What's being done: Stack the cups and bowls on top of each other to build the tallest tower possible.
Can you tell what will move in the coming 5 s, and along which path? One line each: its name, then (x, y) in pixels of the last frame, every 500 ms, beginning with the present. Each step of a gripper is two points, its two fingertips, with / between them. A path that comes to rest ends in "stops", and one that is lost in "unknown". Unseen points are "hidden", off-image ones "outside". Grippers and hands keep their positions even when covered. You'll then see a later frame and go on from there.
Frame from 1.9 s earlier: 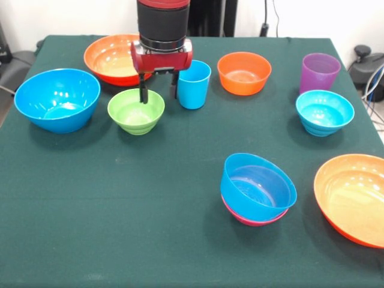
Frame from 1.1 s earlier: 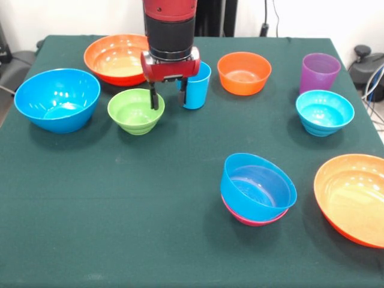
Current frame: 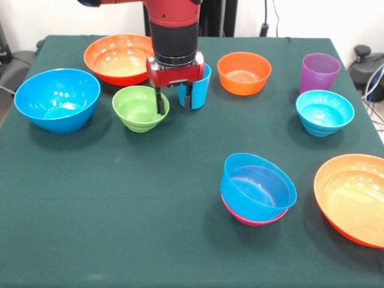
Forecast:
gripper: (187, 109)/(168, 113) (187, 109)/(168, 112) (186, 110)/(167, 113) (185, 111)/(166, 113) (180, 113)/(161, 115) (183, 123)/(168, 125) (167, 125)/(167, 125) (162, 125)/(162, 125) (161, 124)/(139, 126) (162, 124)/(140, 126) (158, 120)/(137, 121)

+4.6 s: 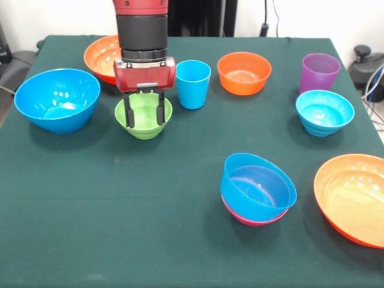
small green bowl: (143, 115) (143, 115) (150, 115) (156, 115) stops
gripper: (162, 124)/(140, 126) (159, 120)/(137, 122) (164, 120)/(144, 122) (174, 122)/(153, 125) (176, 123)/(155, 126) (175, 122)/(154, 125) (175, 126)/(152, 129) (173, 125)/(150, 128) (177, 124)/(155, 127) (185, 123)/(163, 127) (181, 123)/(158, 127)

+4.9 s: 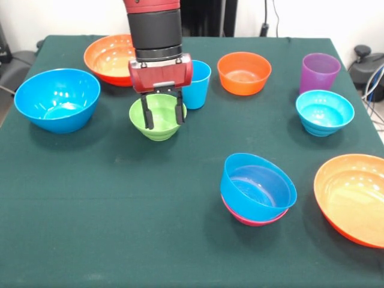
gripper: (180, 123)/(157, 127) (180, 124)/(158, 128) (185, 124)/(163, 127) (186, 123)/(164, 126) (201, 113)/(181, 116) (199, 109)/(179, 112) (184, 111)/(164, 113) (182, 116)/(162, 118) (177, 116)/(156, 118) (176, 116)/(156, 118) (164, 123)/(143, 124)

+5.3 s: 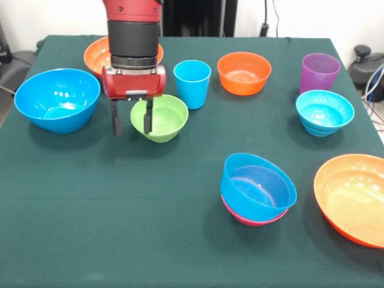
small green bowl: (160, 118) (157, 118) (152, 117) (150, 115) stops
gripper: (146, 133)/(123, 134) (149, 140)/(126, 142) (159, 143)/(136, 146) (164, 144)/(141, 147) (170, 128)/(148, 132) (179, 76)/(159, 80) (196, 58)/(175, 62) (223, 73)/(202, 79) (212, 75)/(191, 80) (190, 71)/(169, 75) (199, 66)/(179, 69)

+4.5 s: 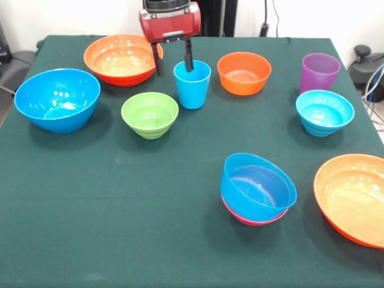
gripper: (190, 71)/(169, 75) (199, 66)/(179, 69) (202, 61)/(181, 64) (187, 61)/(166, 63) (183, 65)/(162, 66) (182, 64)/(161, 65) (184, 65)/(163, 67) (189, 70)/(169, 72) (191, 76)/(172, 79) (190, 84)/(171, 87) (186, 91)/(168, 93)

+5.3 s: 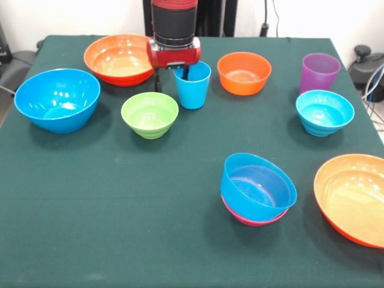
small green bowl: (150, 115) (150, 115) (150, 115) (148, 119) (147, 121) (148, 119) (155, 121) stops
blue cup: (193, 84) (193, 84) (191, 84) (186, 95) (181, 97) (182, 95) (217, 87) (233, 89) (237, 88) (246, 85) (244, 83)
gripper: (183, 92)/(165, 94) (185, 92)/(167, 94) (182, 92)/(163, 93) (172, 94)/(171, 94) (168, 94)/(168, 94) (170, 91)/(170, 91) (205, 84)/(205, 84) (222, 88)/(222, 88) (227, 86)/(227, 86) (236, 83)/(236, 83) (232, 80)/(232, 80)

